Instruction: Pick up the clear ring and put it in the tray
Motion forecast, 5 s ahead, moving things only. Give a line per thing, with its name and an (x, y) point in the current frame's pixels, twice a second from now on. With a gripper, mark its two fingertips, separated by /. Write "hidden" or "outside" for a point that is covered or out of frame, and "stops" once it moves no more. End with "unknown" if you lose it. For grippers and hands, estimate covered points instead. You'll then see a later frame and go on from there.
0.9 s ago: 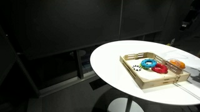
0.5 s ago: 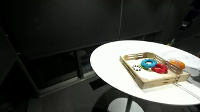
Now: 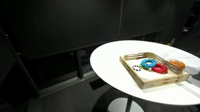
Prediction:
clear ring: (173, 62) (173, 62) (173, 62) (173, 62) (173, 62) (173, 62) (173, 62) (172, 61) (172, 58) (172, 54) (172, 51)
gripper: (188, 33)/(184, 36) (190, 44)/(185, 48) (188, 50)/(182, 55) (186, 51)/(180, 56) (180, 54)/(174, 59) (176, 59)/(171, 62) (174, 61)/(173, 63) (175, 60)/(173, 61) (174, 53)/(172, 54) (175, 48)/(173, 49) (175, 48)/(173, 49)

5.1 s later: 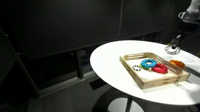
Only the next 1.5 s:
clear ring: (172, 50) (166, 53) (161, 56) (157, 62)
gripper: (175, 48)/(173, 49) (171, 50)/(169, 51) (162, 54)/(160, 56) (161, 50)/(158, 55)

